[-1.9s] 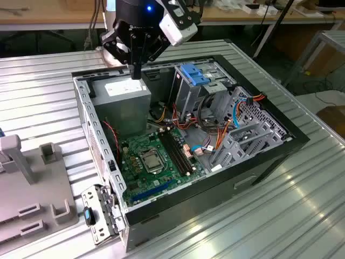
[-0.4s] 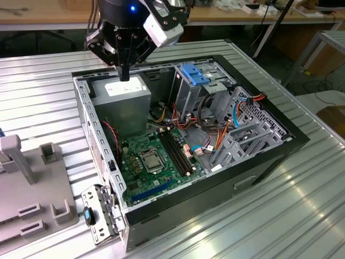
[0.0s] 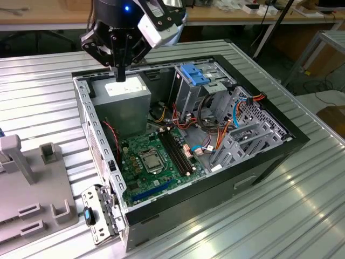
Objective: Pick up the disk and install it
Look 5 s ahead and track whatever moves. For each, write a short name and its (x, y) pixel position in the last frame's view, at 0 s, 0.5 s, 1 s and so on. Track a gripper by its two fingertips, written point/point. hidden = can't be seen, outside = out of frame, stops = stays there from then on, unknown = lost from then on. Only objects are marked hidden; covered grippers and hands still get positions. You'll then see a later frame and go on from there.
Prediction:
gripper: (123, 80)/(122, 80) (118, 80)/(117, 80) (115, 79)/(115, 79) (112, 79)/(112, 80) (105, 81)/(105, 81) (100, 81)/(99, 81) (95, 82)/(95, 82) (89, 83)/(89, 83) (83, 84)/(82, 84) (75, 86)/(74, 86) (68, 87)/(68, 87)

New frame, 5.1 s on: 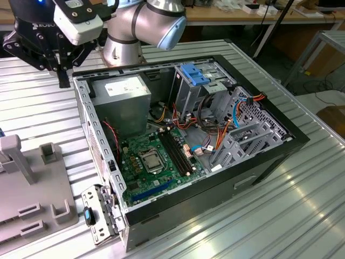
gripper: (68, 87)/(67, 87) (62, 88)/(62, 88) (55, 89)/(55, 89) (49, 90)/(49, 90) (42, 91)/(42, 91) (37, 92)/(36, 92) (31, 93)/(30, 93) (21, 94)/(21, 94) (15, 95)/(15, 95) (7, 96)/(7, 96) (1, 97)/(0, 97)

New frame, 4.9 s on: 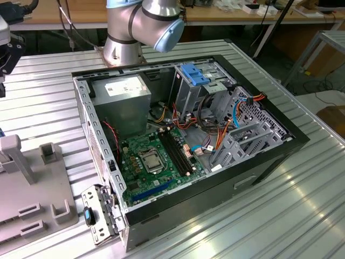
gripper: (2, 97)/(2, 97) outside outside outside outside outside outside outside stops

